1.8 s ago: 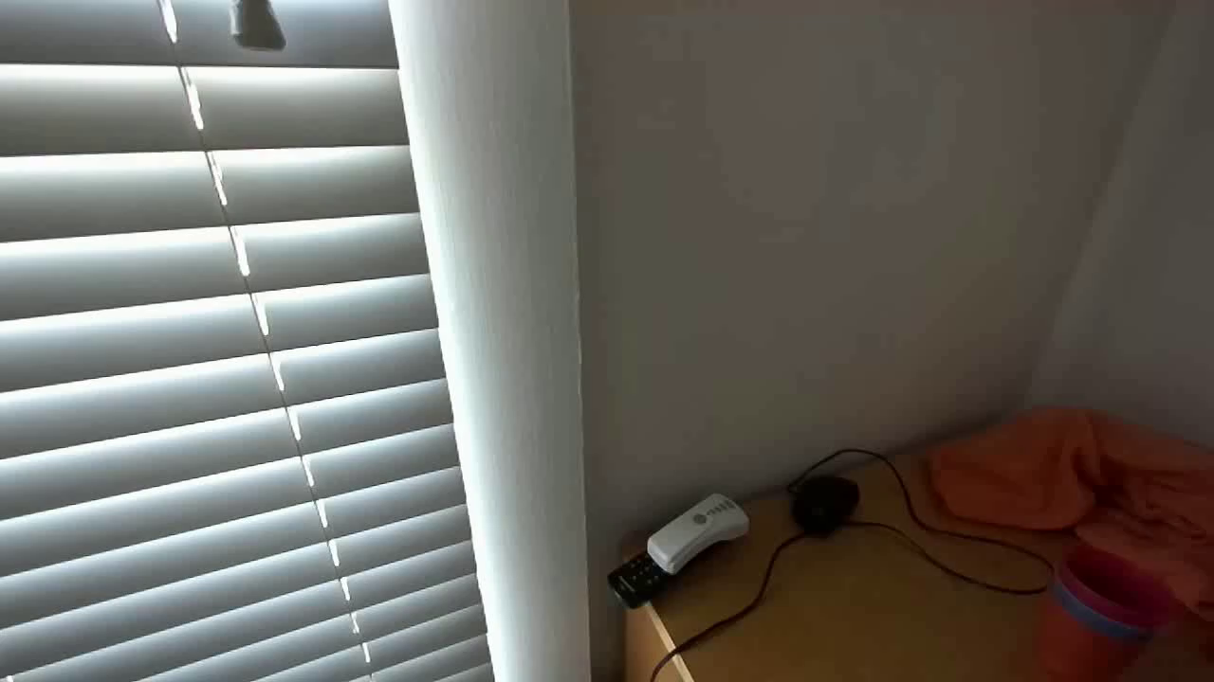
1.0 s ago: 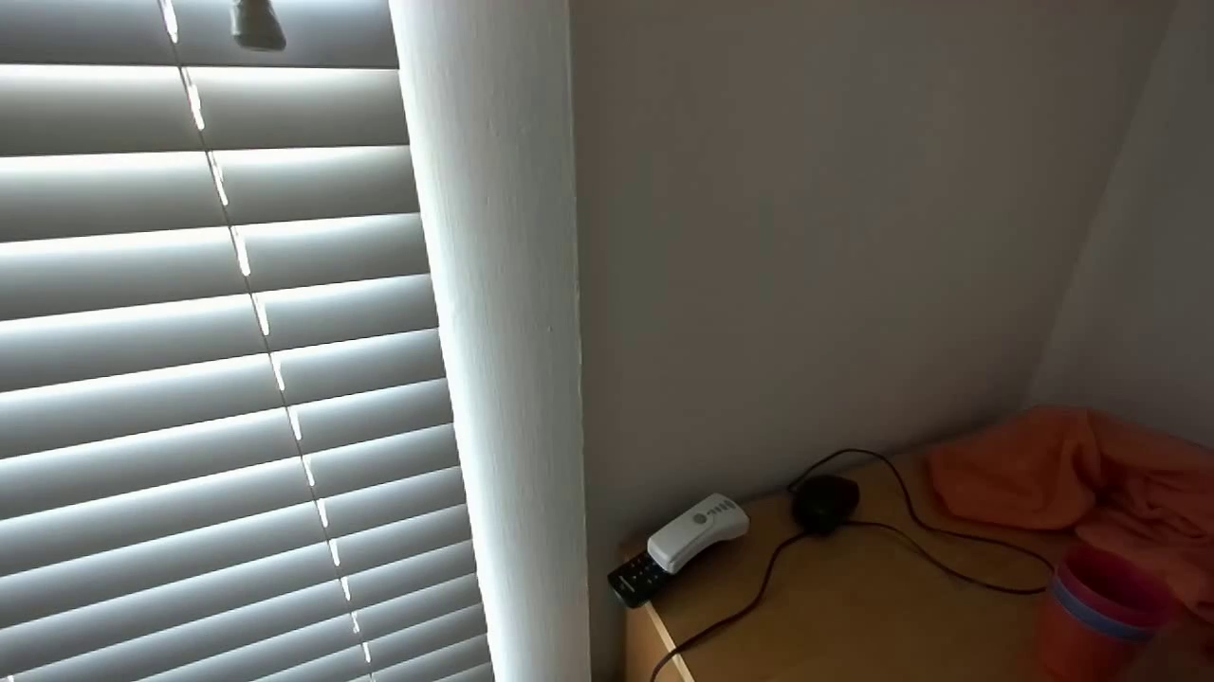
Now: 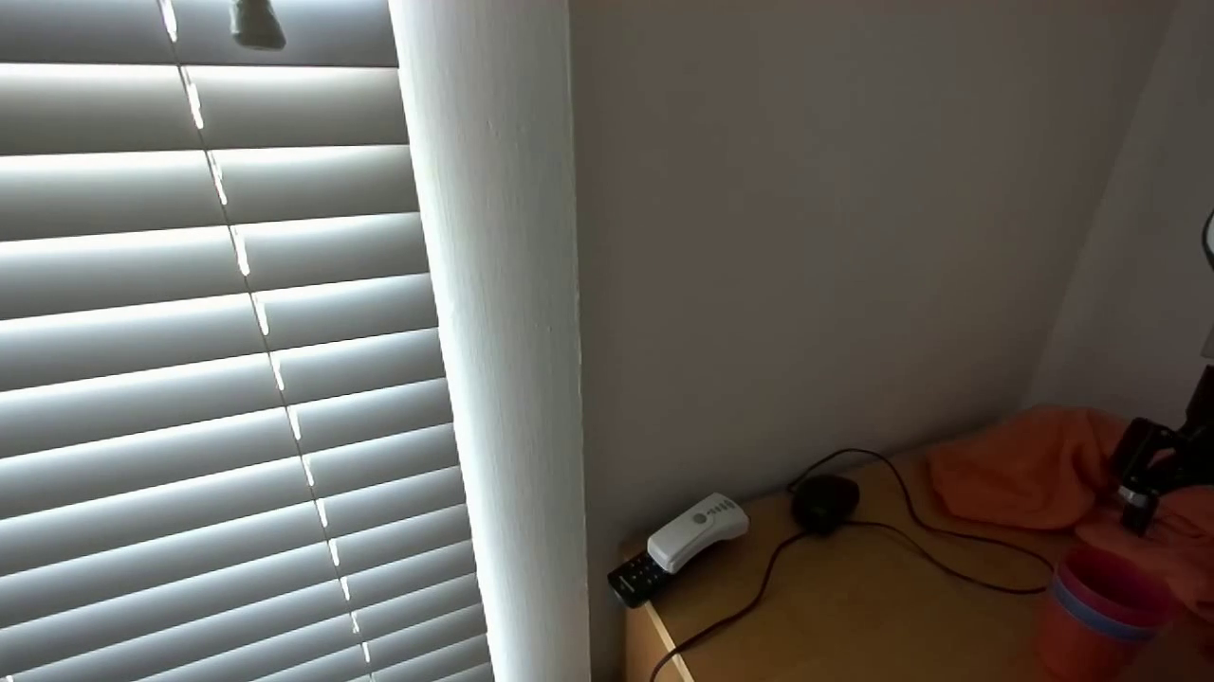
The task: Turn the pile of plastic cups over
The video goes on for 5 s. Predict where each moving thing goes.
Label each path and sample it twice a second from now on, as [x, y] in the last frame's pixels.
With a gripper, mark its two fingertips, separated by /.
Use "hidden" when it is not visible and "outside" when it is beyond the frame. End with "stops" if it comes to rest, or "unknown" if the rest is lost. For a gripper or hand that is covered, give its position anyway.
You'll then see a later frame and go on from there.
stack of plastic cups: [1100, 618] [1100, 618] [1100, 618] [1100, 618] [1100, 618] [1100, 618] [1100, 618] [1080, 613] [1058, 596] [1014, 565] [1026, 570]
black robot gripper: [1131, 529]/[1212, 606] [1103, 527]/[1212, 605] [1081, 534]/[1208, 610] [1069, 548]/[1194, 623] [1056, 561]/[1180, 637] [1042, 574]/[1166, 646] [1028, 587]/[1151, 654] [1025, 596]/[1131, 651] [1011, 586]/[1101, 635] [983, 564]/[1054, 599] [1005, 566]/[1072, 602]

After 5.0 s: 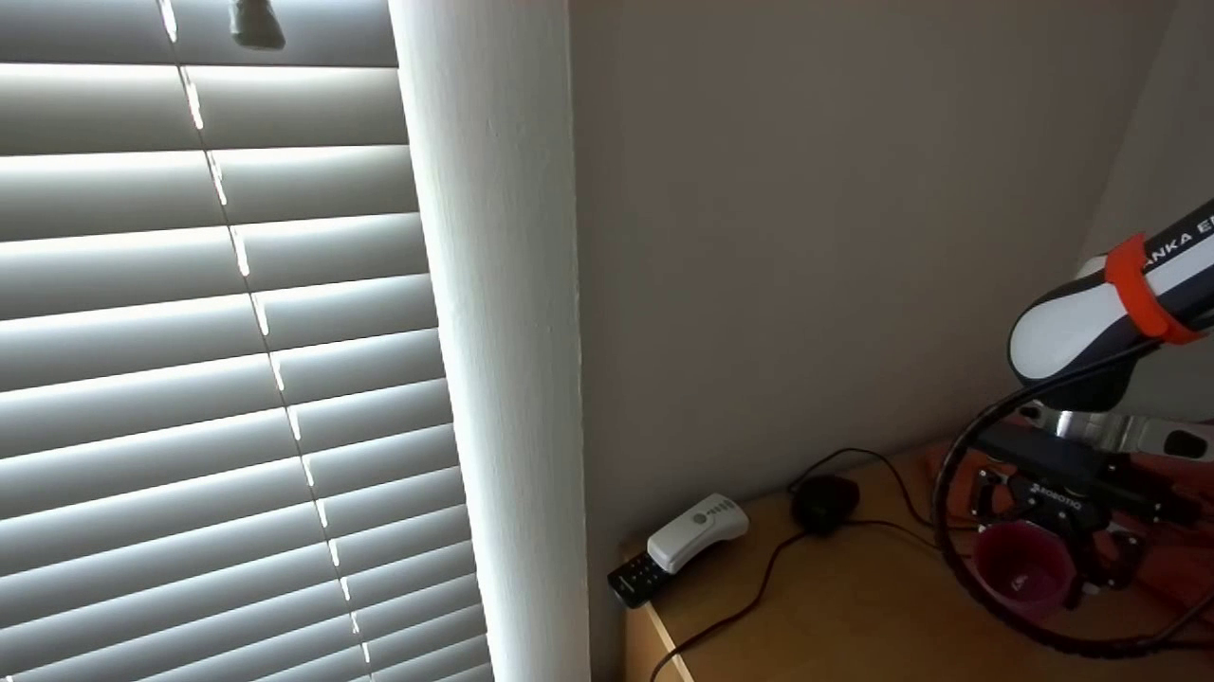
stack of plastic cups: [1026, 570] [1037, 572] [1033, 590] [1029, 606] stops
black robot gripper: [1005, 566]/[1072, 602] [1023, 570]/[1086, 606] [1029, 579]/[1086, 613] [1030, 582]/[1090, 619] [1019, 557]/[1120, 618] [1043, 547]/[1161, 611] [1050, 551]/[1168, 624] [1056, 569]/[1156, 640] [1061, 582]/[1143, 648] [1066, 595]/[1130, 655] [1065, 592]/[1129, 650]

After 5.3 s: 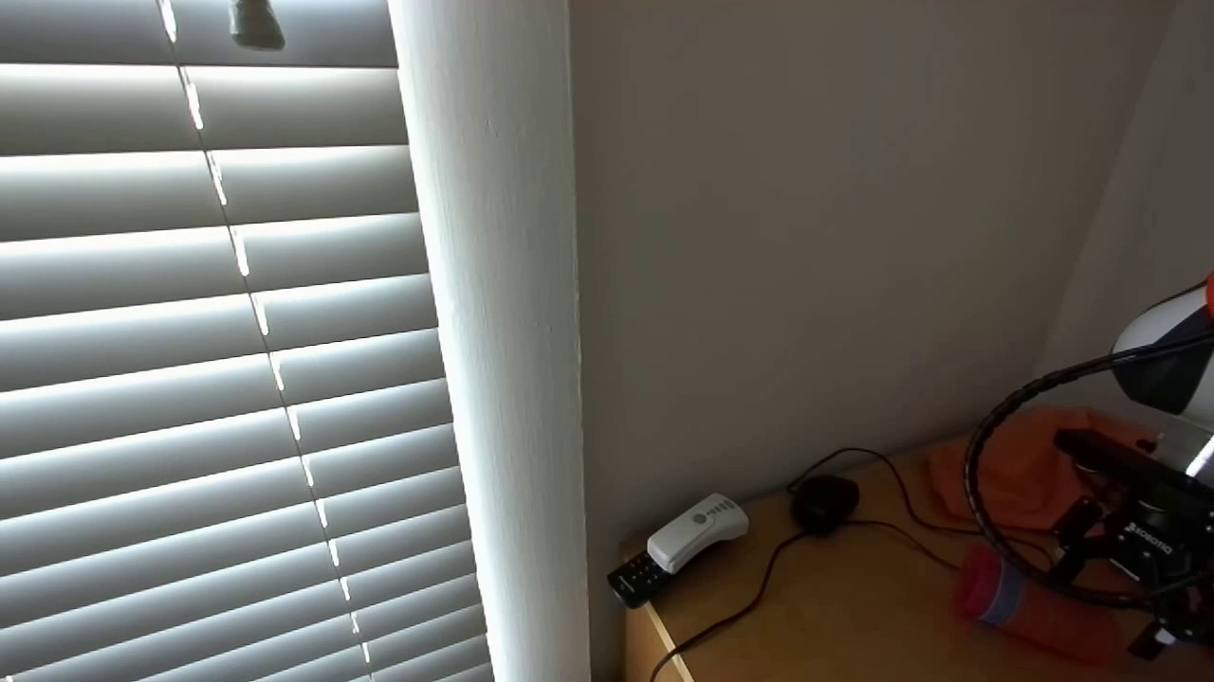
stack of plastic cups: [1034, 604] [1030, 611] [1036, 612] [1042, 611] [1057, 597] [1072, 575] [1065, 570] [1060, 566] hidden hidden hidden
black robot gripper: [1053, 584]/[1138, 655] [1044, 576]/[1113, 659] [1039, 575]/[1109, 648] [1036, 573]/[1107, 635] [1045, 553]/[1121, 605] [1054, 529]/[1129, 571] [1049, 524]/[1122, 564] [1049, 525]/[1118, 563] [1059, 537]/[1125, 574] [1065, 546]/[1129, 584] [1056, 549]/[1121, 587]

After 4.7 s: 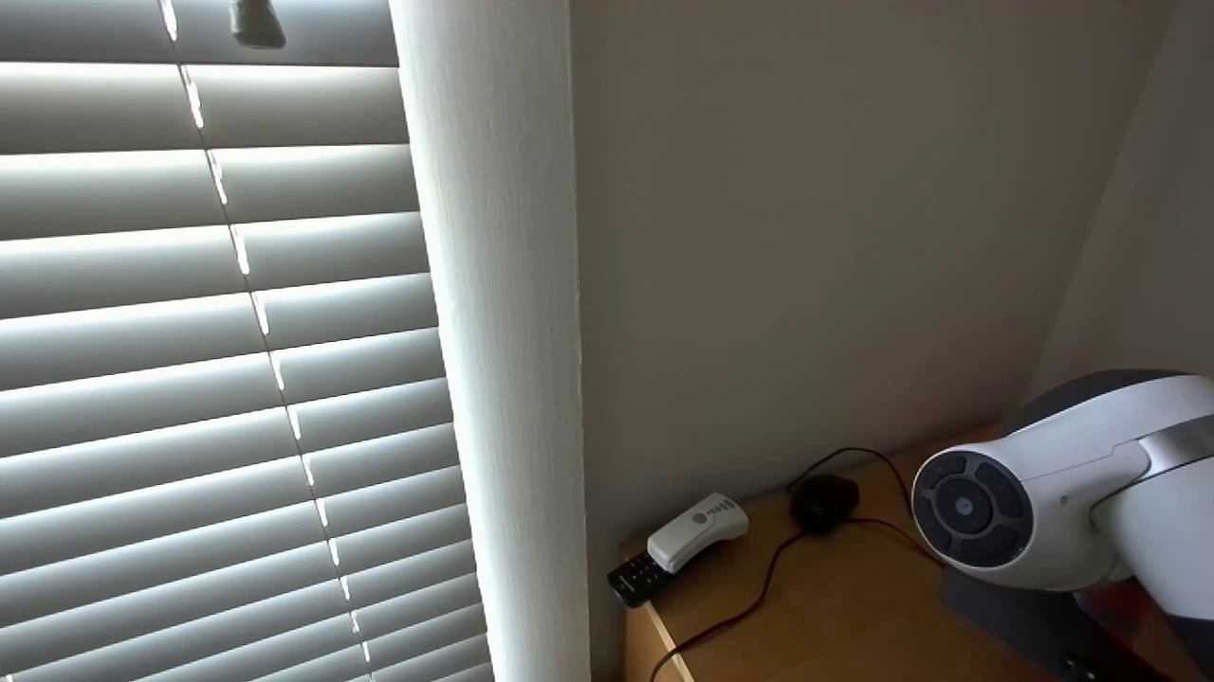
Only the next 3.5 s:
black robot gripper: [1062, 549]/[1127, 587] [1053, 549]/[1118, 587] [1051, 553]/[1118, 591] [1049, 556]/[1120, 595] [1048, 541]/[1139, 593] [1047, 526]/[1158, 592] [1052, 510]/[1172, 579] [1060, 494]/[1184, 560]

